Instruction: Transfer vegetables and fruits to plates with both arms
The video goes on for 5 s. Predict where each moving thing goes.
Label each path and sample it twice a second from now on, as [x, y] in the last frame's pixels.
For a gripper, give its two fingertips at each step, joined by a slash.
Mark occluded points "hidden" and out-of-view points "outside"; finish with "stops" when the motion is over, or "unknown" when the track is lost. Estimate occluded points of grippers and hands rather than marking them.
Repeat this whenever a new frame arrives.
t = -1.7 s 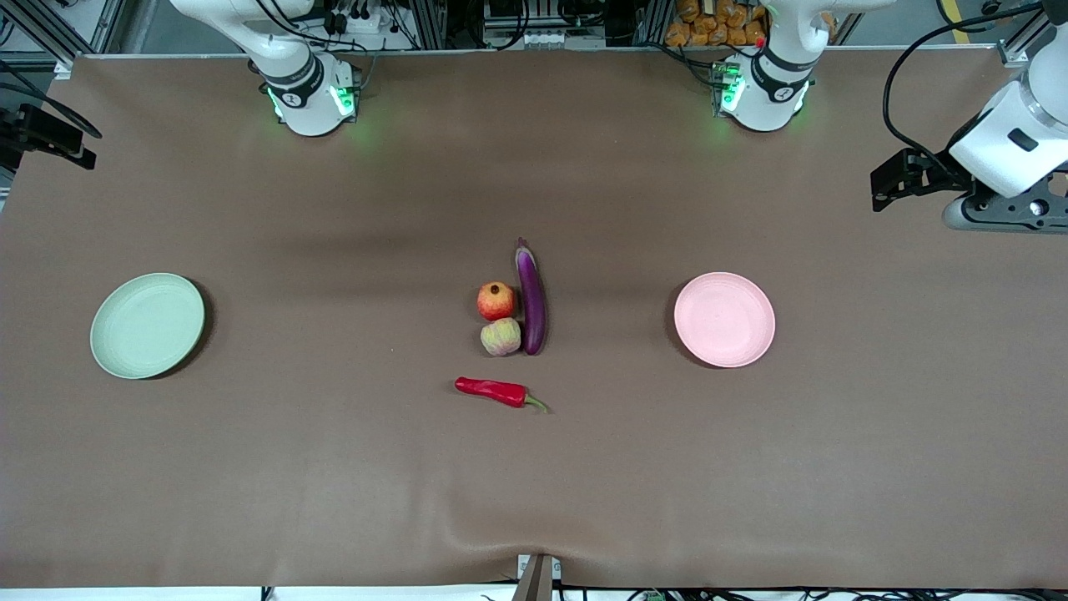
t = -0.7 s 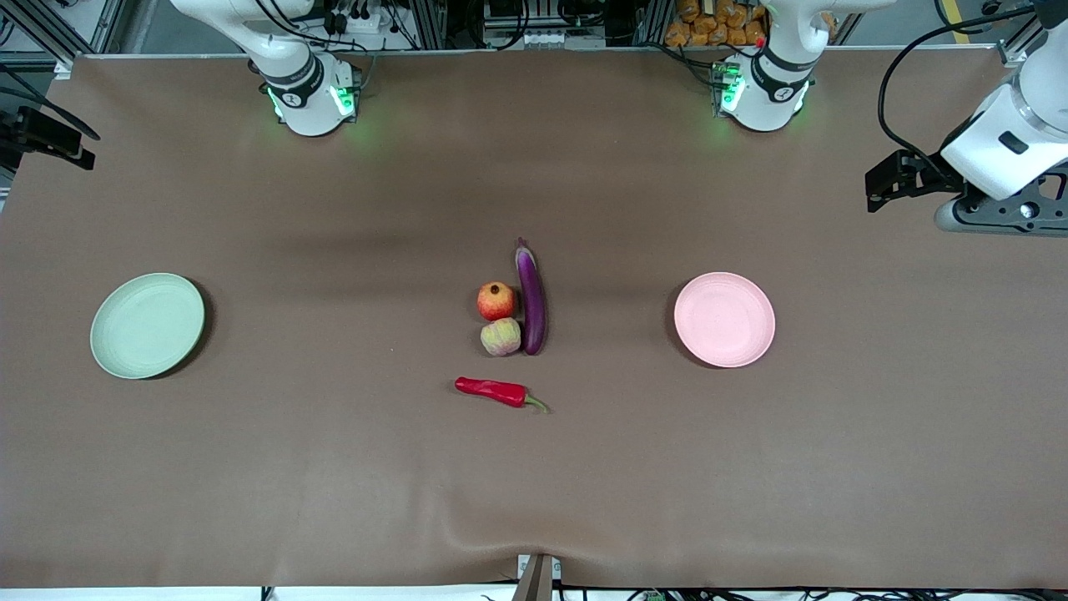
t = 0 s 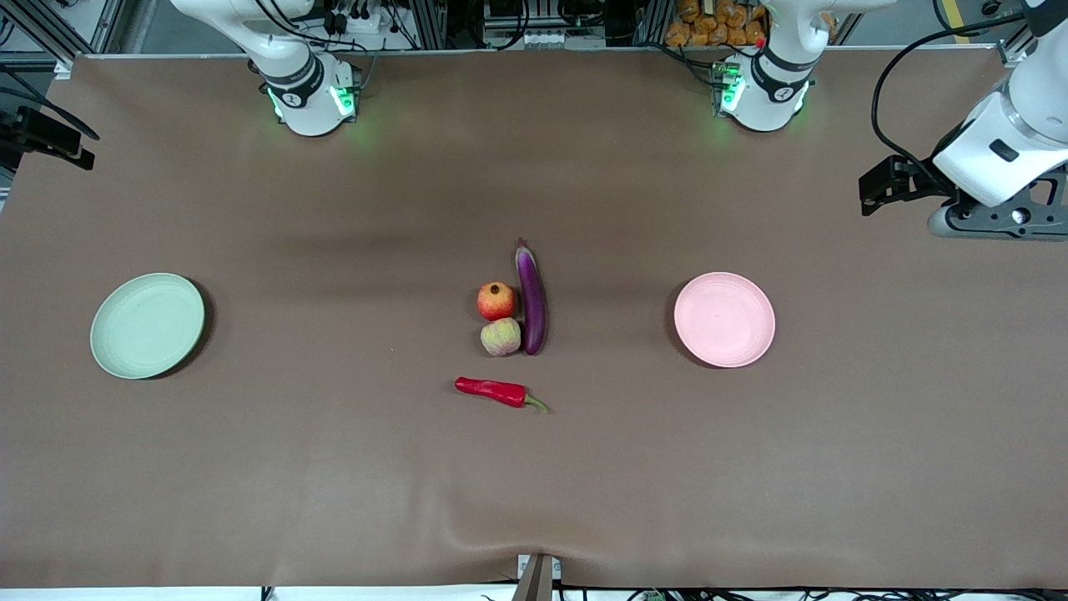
robot's left gripper: [866, 211]/[939, 213] [851, 247]/[921, 244] [791, 347]/[853, 335] [658, 429]/[705, 408] [552, 436]/[584, 409] [531, 421]/[545, 384] [511, 394]/[521, 356] [506, 401]/[515, 366] [506, 412]/[514, 379] [506, 416]/[515, 383] [508, 411]/[513, 395]
robot's right gripper: [22, 162]/[91, 163] [22, 162]/[90, 163] [21, 162]/[89, 163] [21, 163]/[89, 164] [18, 162]/[86, 164] [19, 168]/[87, 169] [19, 183]/[87, 185] [66, 259]/[129, 259] [145, 320]/[200, 319] [213, 315]/[257, 328] [245, 313]/[288, 329]

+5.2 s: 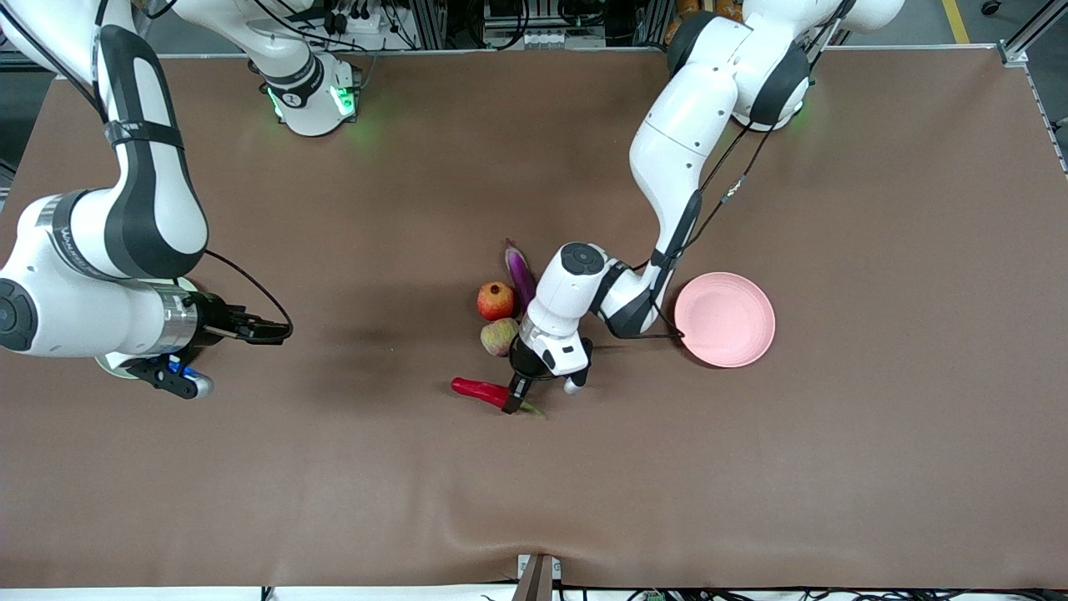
red chili pepper: [494, 396] [508, 398] [572, 378] [654, 333] [711, 303] [734, 300] stops
pale green-pink peach: [501, 337] [501, 337] [501, 337] [501, 337] [500, 337] [496, 338] [476, 347] [387, 354] [242, 332] [154, 316] [116, 320]
robot's left gripper: [504, 413]/[509, 399] [508, 423]/[512, 405] [583, 401]/[589, 381] [671, 352]/[680, 334] [726, 326]/[739, 313] [747, 325]/[762, 314] [741, 319]/[770, 300] [695, 316]/[737, 290] [584, 313]/[623, 288] [525, 319]/[562, 297] [515, 317]/[547, 300]
robot's right gripper: [245, 313]/[288, 330] [308, 317]/[346, 342] [427, 324]/[462, 352] [483, 322]/[517, 347] [489, 318]/[523, 342] [497, 323]/[520, 338] [483, 330]/[507, 347] [391, 338]/[416, 357] [243, 312]/[274, 326] [132, 289]/[163, 297] [105, 306]/[134, 310]

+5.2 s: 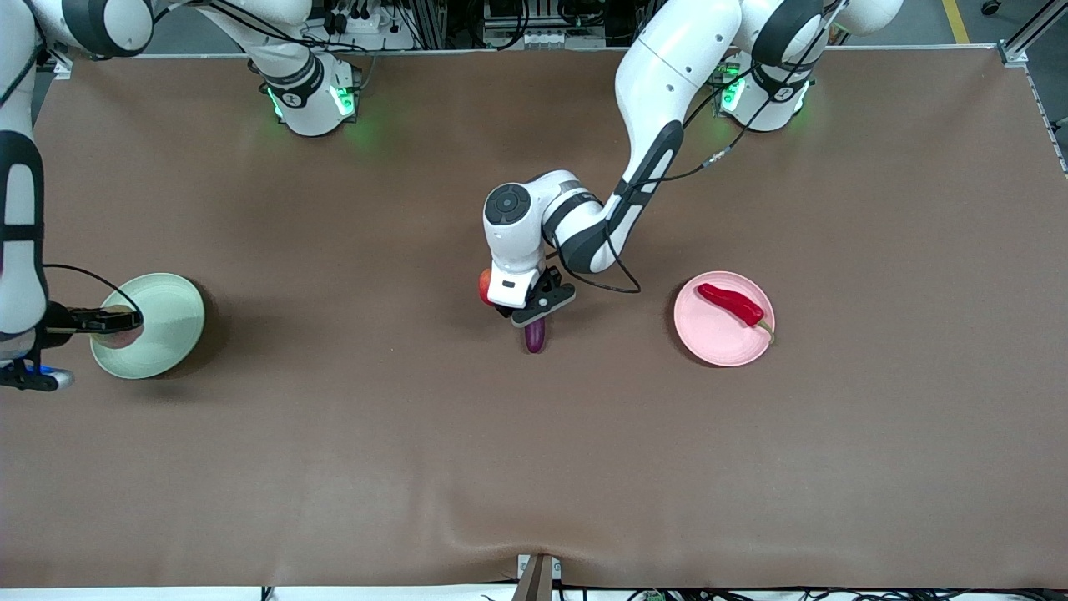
purple eggplant: [527, 299] [547, 295] [564, 287] hidden [703, 295] [706, 322] [722, 332] [724, 331] [733, 322] stops
red pomegranate: [497, 285] [471, 291] [465, 284] [468, 288] [466, 286] [466, 287] [466, 287] [466, 287] [466, 287] [453, 287] [343, 286]
pale green-pink peach: [117, 327] [133, 325] [143, 317] [145, 312] hidden [145, 312] stops
robot's left gripper: [518, 316]/[542, 303] [537, 309]/[553, 300] [597, 293]/[614, 284] [683, 303]/[700, 292] [705, 313]/[719, 300] [713, 336]/[719, 319] [733, 346]/[738, 330] [731, 348]/[738, 328] [724, 356]/[738, 315] [730, 352]/[746, 310] [763, 338]/[798, 303]
robot's right gripper: [110, 313]/[139, 316] [120, 313]/[152, 316] [131, 318]/[171, 317] [169, 324]/[211, 323] [262, 309]/[304, 326] [358, 286]/[400, 313] [421, 287]/[459, 314] [445, 282]/[480, 306] [452, 277]/[485, 300] [450, 277]/[478, 296] [371, 269]/[404, 287]

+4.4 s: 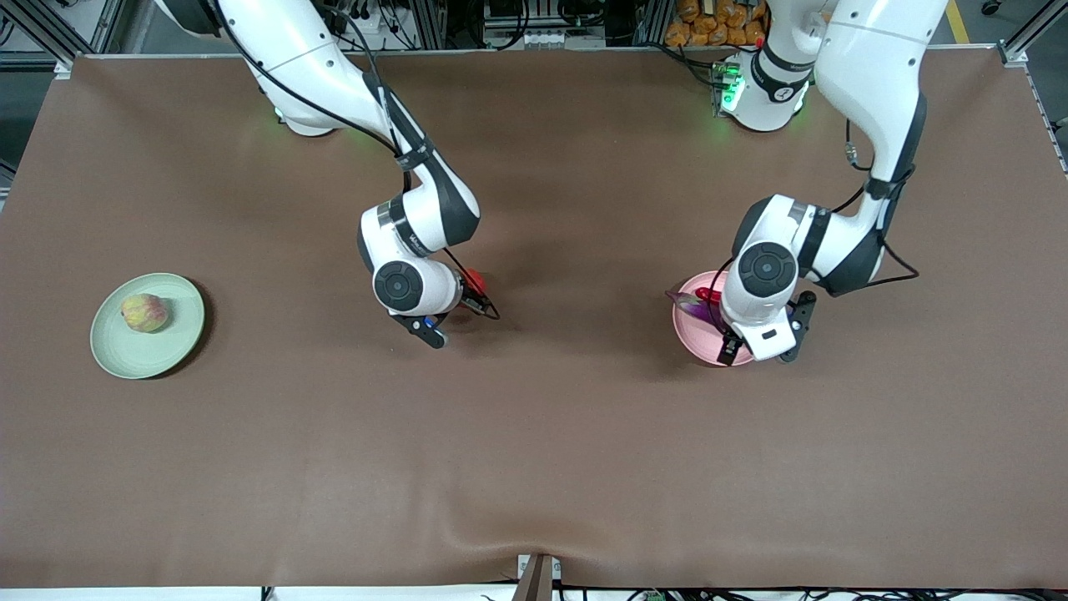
red pomegranate: [466, 287] [355, 286] [245, 284] [183, 292] [176, 308] stops
robot's left gripper: [728, 353]/[743, 311] [755, 340]/[787, 304] [809, 309]/[861, 289] [842, 260]/[908, 253] [873, 210]/[944, 212] [882, 184]/[957, 188] [885, 192]/[958, 197] [886, 204]/[959, 209] [883, 200]/[956, 205] stops
robot's right gripper: [453, 278]/[480, 298] [387, 269]/[420, 288] [242, 275]/[278, 287] [154, 293]/[188, 299] [152, 299]/[194, 306] [141, 305]/[189, 305] [108, 299]/[168, 289] [62, 192]/[139, 182] [63, 184]/[133, 177] [50, 184]/[121, 170] [45, 172]/[117, 156]

